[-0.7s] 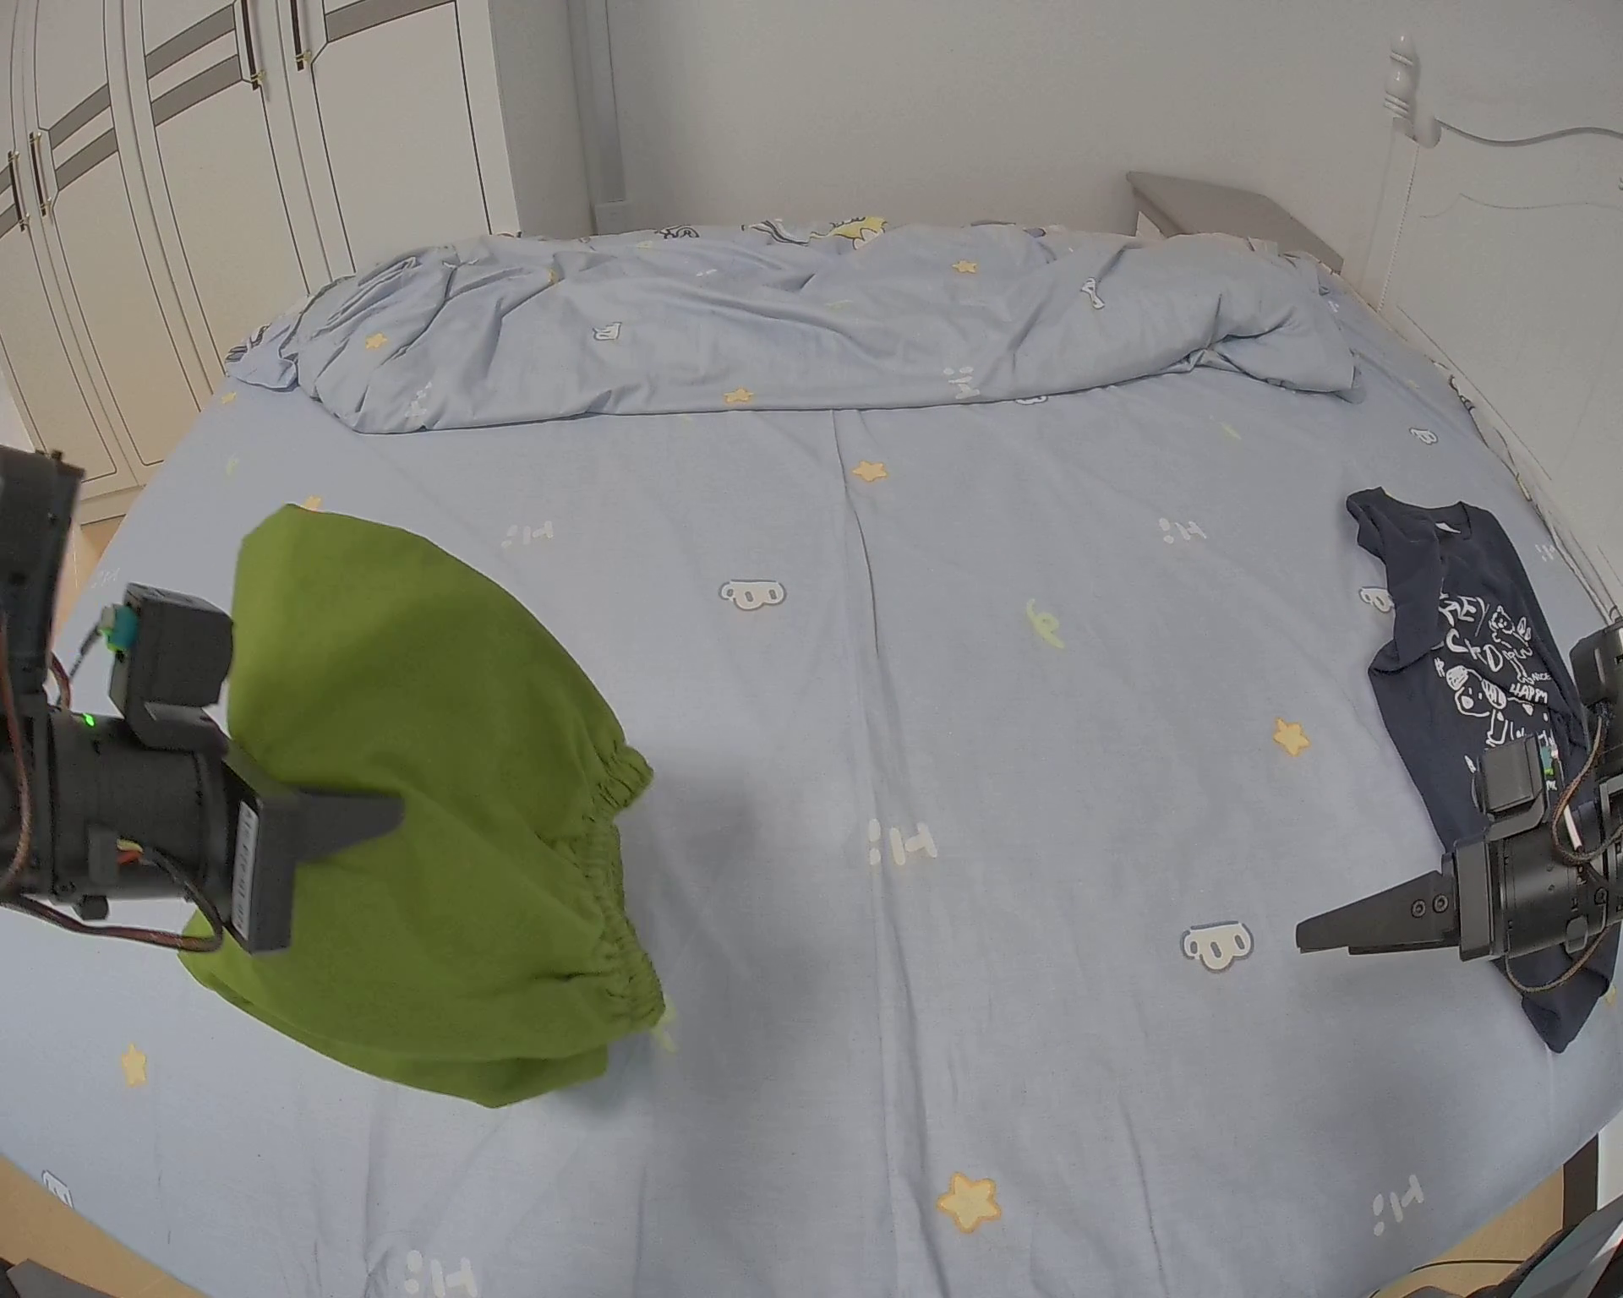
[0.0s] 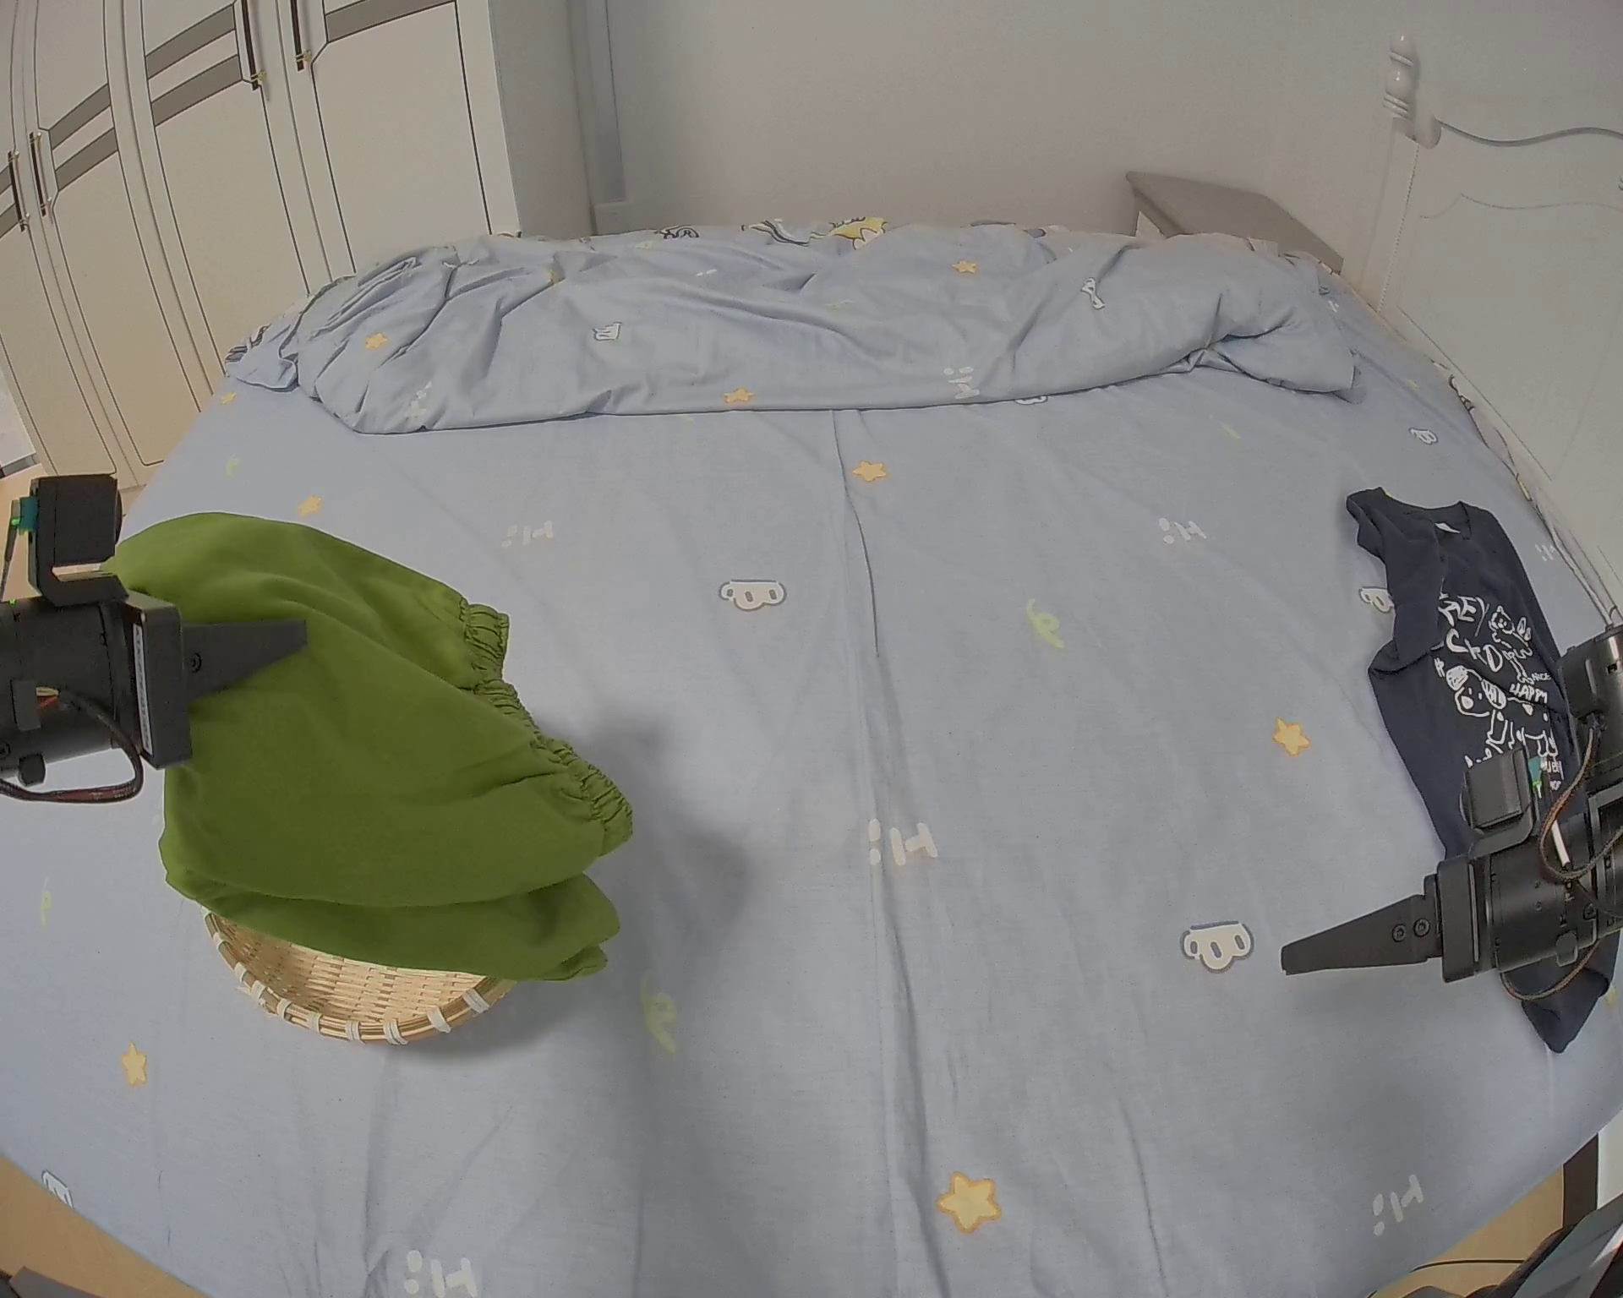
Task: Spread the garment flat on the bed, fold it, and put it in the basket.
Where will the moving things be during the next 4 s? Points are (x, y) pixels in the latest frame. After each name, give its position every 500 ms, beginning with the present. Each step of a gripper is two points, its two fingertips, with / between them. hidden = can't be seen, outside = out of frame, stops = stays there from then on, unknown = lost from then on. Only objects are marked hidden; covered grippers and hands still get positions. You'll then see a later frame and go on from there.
green pants: (370, 755) (375, 764) (380, 773) (378, 829) (370, 831) stops
robot's left gripper: (290, 619)/(300, 622) (275, 510)/(284, 510) (274, 693)/(282, 691) (299, 880)/(307, 877) (320, 900)/(328, 897) (226, 824)/(320, 793) (132, 778)/(231, 763) (57, 1002)/(153, 1065) (150, 1167)/(271, 1276)
robot's right gripper: (1287, 961)/(1347, 957) (1292, 958)/(1352, 951) (1285, 971)/(1344, 961) (1283, 981)/(1340, 967) (1284, 982)/(1340, 968) (1283, 983)/(1340, 968) (1329, 947)/(1385, 926) (1549, 1024)/(1578, 928) (1516, 1160)/(1582, 1067)

